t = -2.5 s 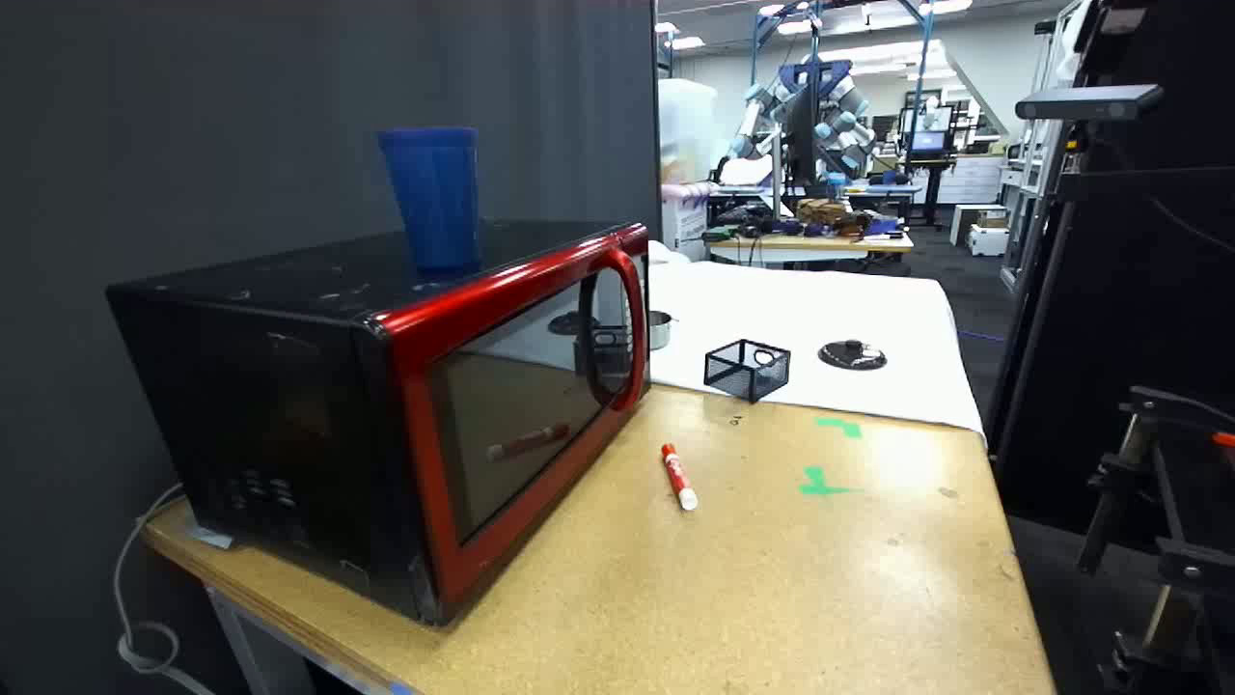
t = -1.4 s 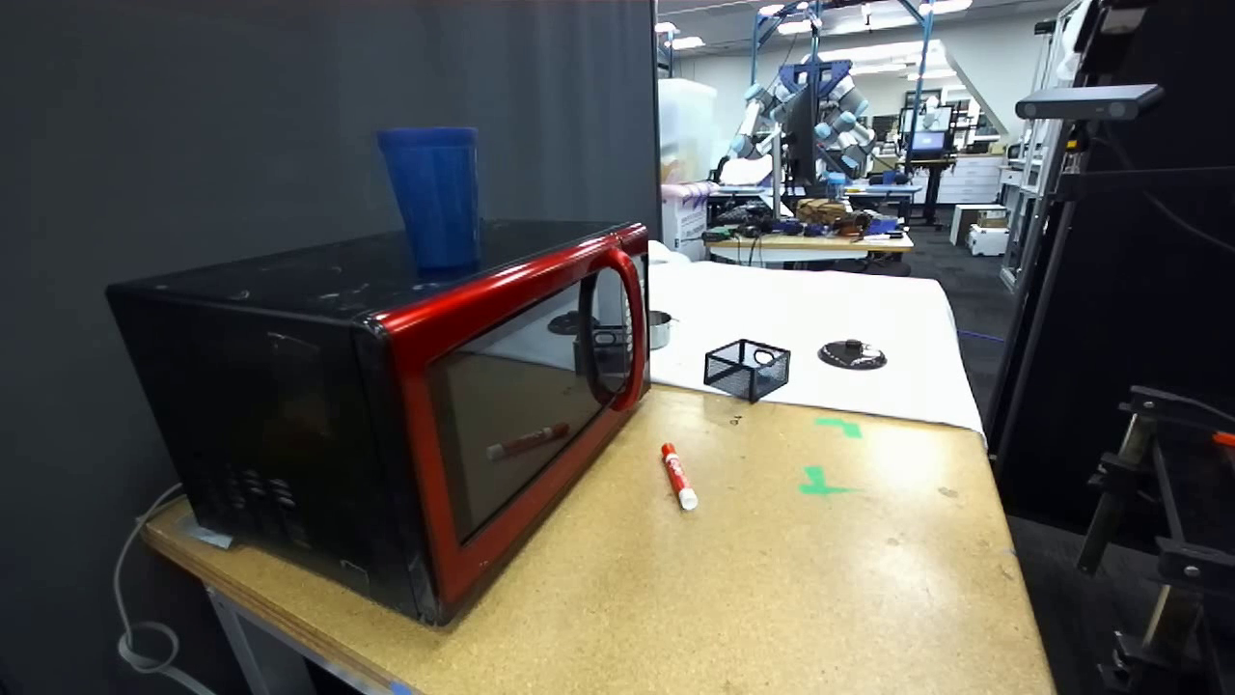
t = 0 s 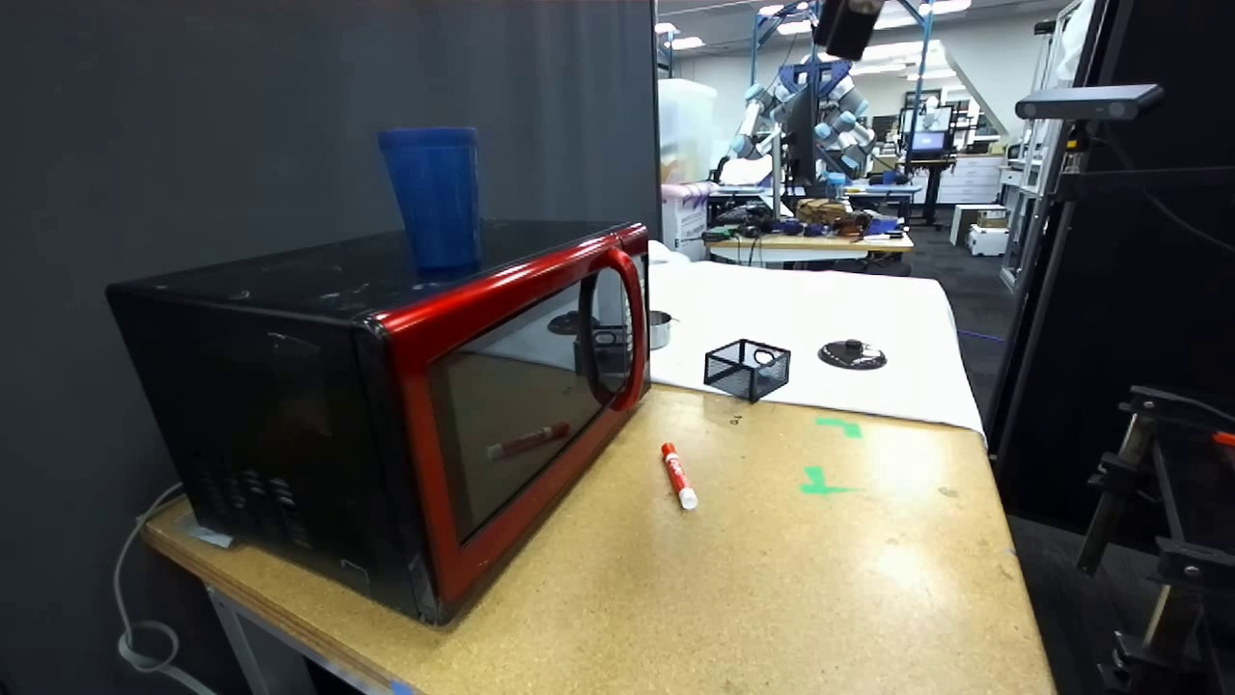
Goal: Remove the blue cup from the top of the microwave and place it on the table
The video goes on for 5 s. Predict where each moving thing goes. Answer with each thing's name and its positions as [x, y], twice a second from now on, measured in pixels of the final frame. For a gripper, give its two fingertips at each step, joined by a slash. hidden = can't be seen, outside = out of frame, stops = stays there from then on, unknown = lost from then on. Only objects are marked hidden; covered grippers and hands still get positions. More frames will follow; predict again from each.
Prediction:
blue plastic cup: [436, 199] [436, 199] [436, 199] [436, 199] [436, 199] [436, 199] [436, 199] [436, 199] [431, 192] [405, 144] [481, 91]
black robot gripper: [824, 42]/[843, 58] outside outside outside [504, 50]/[550, 81] [471, 84]/[515, 114] [438, 118]/[479, 148] [416, 141]/[446, 163] [412, 136]/[419, 142] [404, 99]/[410, 105] [481, 31]/[486, 37]

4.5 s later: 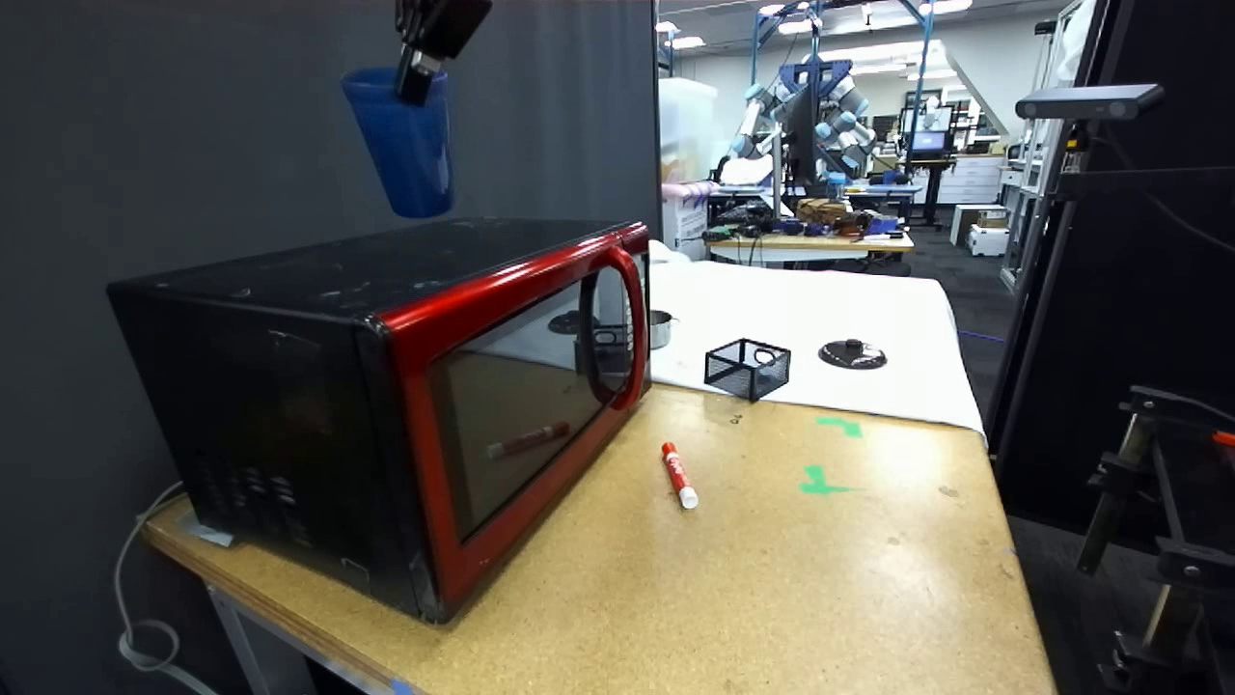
blue plastic cup: [403, 141] [492, 99] [666, 218] [763, 269] [775, 279] [761, 263] [749, 248] [755, 268] [763, 296] [770, 334] [799, 363]
black robot gripper: [403, 97]/[409, 102] [492, 39]/[498, 45] [671, 170]/[677, 176] [775, 233]/[780, 237] [792, 248]/[797, 253] [781, 230]/[787, 236] [771, 213]/[779, 219] [774, 235]/[781, 241] [776, 266]/[783, 271] [780, 305]/[786, 311] [810, 340]/[818, 344]

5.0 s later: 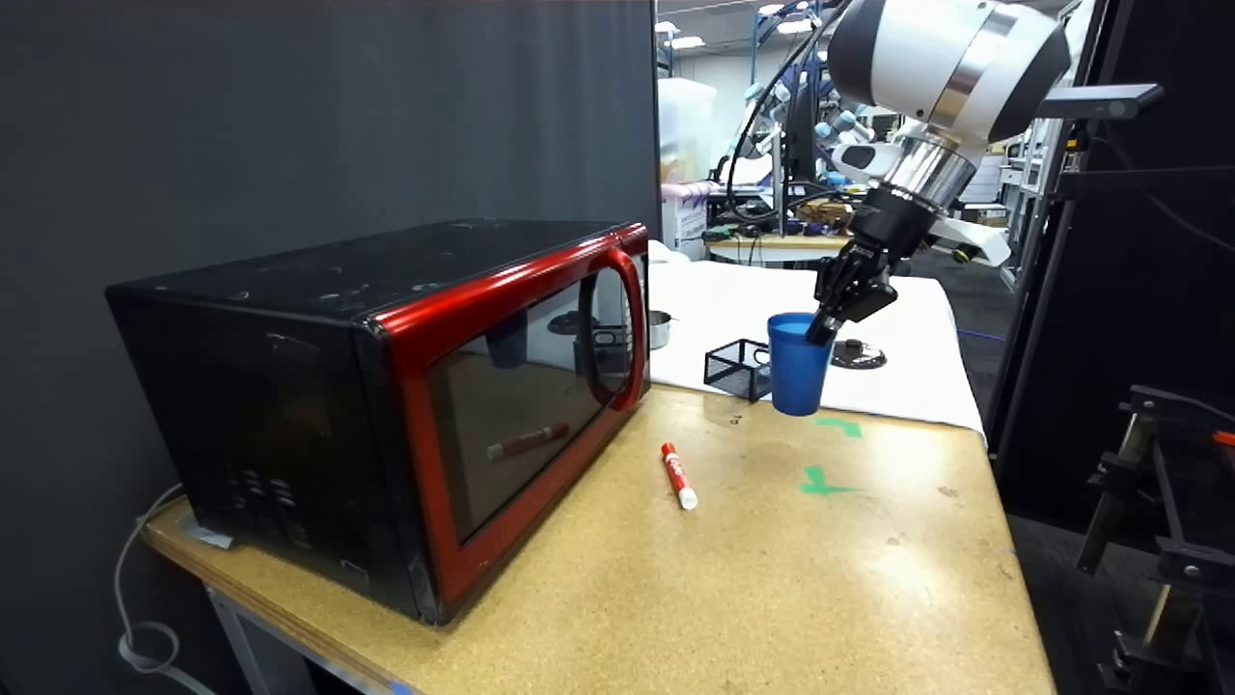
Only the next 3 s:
blue plastic cup: [799, 363] [831, 374] [841, 384] stops
black robot gripper: [810, 340]/[818, 344] [839, 356]/[846, 360] [849, 367]/[856, 372] [849, 360]/[867, 381] [846, 327]/[869, 358] [870, 317]/[893, 350] [904, 318]/[927, 351]

